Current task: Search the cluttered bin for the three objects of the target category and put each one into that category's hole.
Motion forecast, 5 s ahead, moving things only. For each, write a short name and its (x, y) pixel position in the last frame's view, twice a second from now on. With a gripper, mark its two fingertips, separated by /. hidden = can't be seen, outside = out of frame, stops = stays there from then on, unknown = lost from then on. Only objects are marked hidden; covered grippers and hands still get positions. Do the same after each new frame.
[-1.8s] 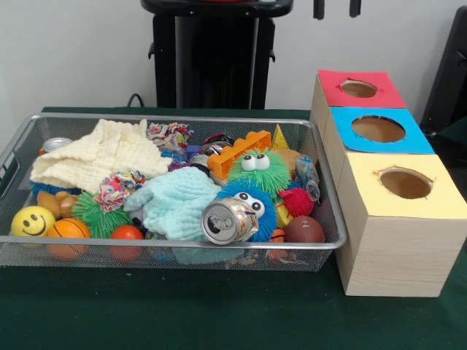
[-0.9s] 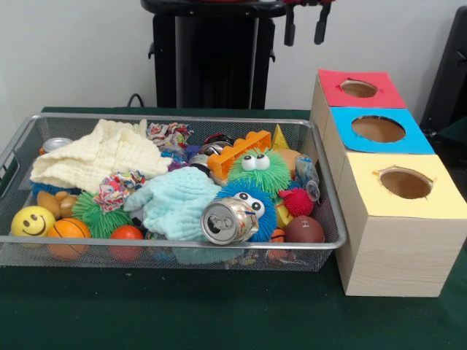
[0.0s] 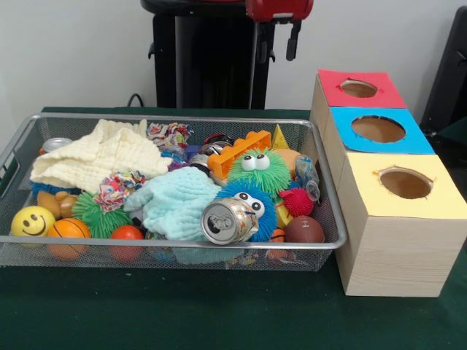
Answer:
gripper: (284, 59)/(264, 61) (280, 59)/(259, 61) (275, 60)/(254, 61) (272, 61)/(251, 62) (257, 71)/(237, 74) (228, 76)/(207, 78) (210, 80)/(190, 83) (207, 87)/(187, 91) (200, 91)/(180, 95) (188, 99)/(168, 102) (189, 115)/(169, 119)

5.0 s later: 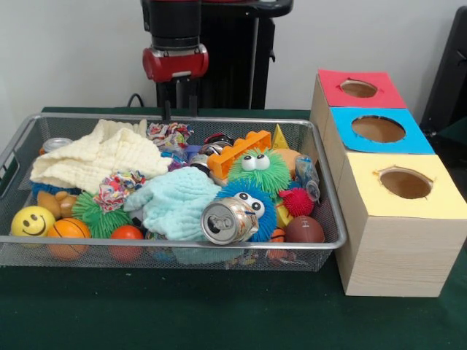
crumpled multicolored paper ball: (169, 136) (169, 136) (169, 136) (167, 135) (164, 133) (162, 132) (161, 129) (173, 107) (215, 71) (275, 40) (337, 30)
gripper: (188, 113)/(168, 117) (195, 127)/(175, 131) (190, 136)/(171, 140) (183, 143)/(165, 147) (179, 144)/(161, 149) (169, 146)/(166, 147) (167, 146)/(167, 146) (175, 122)/(175, 122) (213, 83)/(213, 83) (279, 51)/(279, 51) (348, 37)/(348, 37)

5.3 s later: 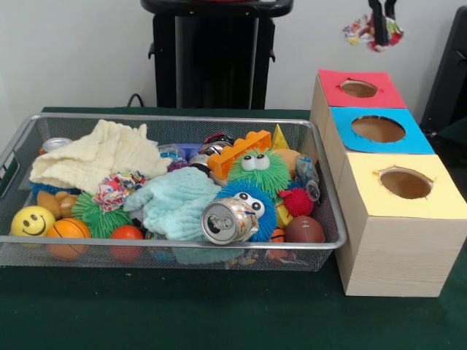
crumpled multicolored paper ball: (374, 33) (400, 50) (383, 68) (389, 87) (406, 112) (404, 137) (393, 158) (392, 166) (396, 170) (403, 177) (406, 180)
gripper: (388, 41)/(388, 41) (413, 56)/(413, 56) (393, 76)/(393, 76) (402, 95)/(402, 95) (424, 118)/(424, 118) (420, 152)/(420, 152) (406, 170)/(406, 170) (404, 177)/(404, 177) (407, 182)/(407, 182) (414, 191)/(414, 191) (422, 193)/(406, 199)

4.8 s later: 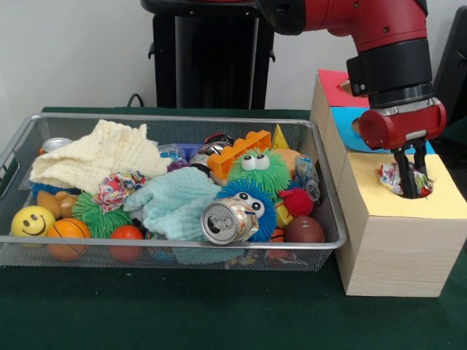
gripper: (420, 194)/(410, 197) (423, 193)/(404, 199) (423, 193)/(404, 199) (420, 194)/(406, 198) (414, 196)/(414, 196) (414, 191)/(414, 191) (414, 182)/(414, 182) (422, 179)/(408, 183) (426, 176)/(404, 183) (427, 172)/(405, 179) (427, 164)/(405, 171)

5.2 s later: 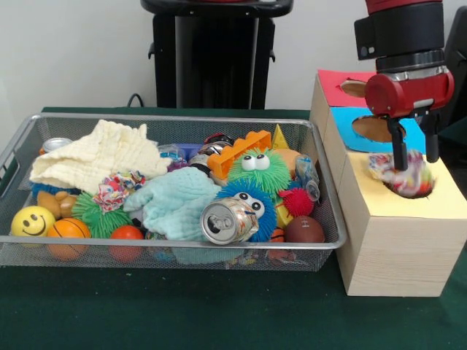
gripper: (427, 160)/(406, 166) (433, 147)/(411, 153) (439, 143)/(418, 149) (404, 146)/(404, 146) (386, 140)/(386, 140) (393, 140)/(393, 140) (408, 141)/(408, 141) (427, 136)/(427, 136) (430, 137)/(430, 137) (425, 140)/(425, 140) (427, 150)/(427, 150)

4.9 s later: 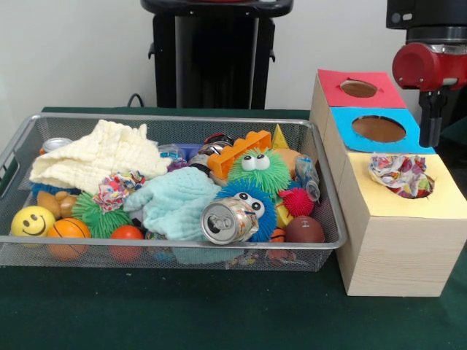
crumpled multicolored paper ball: (402, 175) (401, 175) (401, 176) (401, 178) (400, 180) (399, 183) (397, 185) (397, 185) (402, 181) hidden hidden
gripper: (429, 145)/(429, 145) (417, 156)/(417, 156) (411, 160)/(411, 160) (415, 168)/(415, 168) (415, 175)/(415, 175) (412, 180)/(412, 180) (401, 192)/(401, 192) (401, 193)/(401, 193) (414, 179)/(414, 179) (434, 153)/(434, 153) (427, 145)/(427, 145)

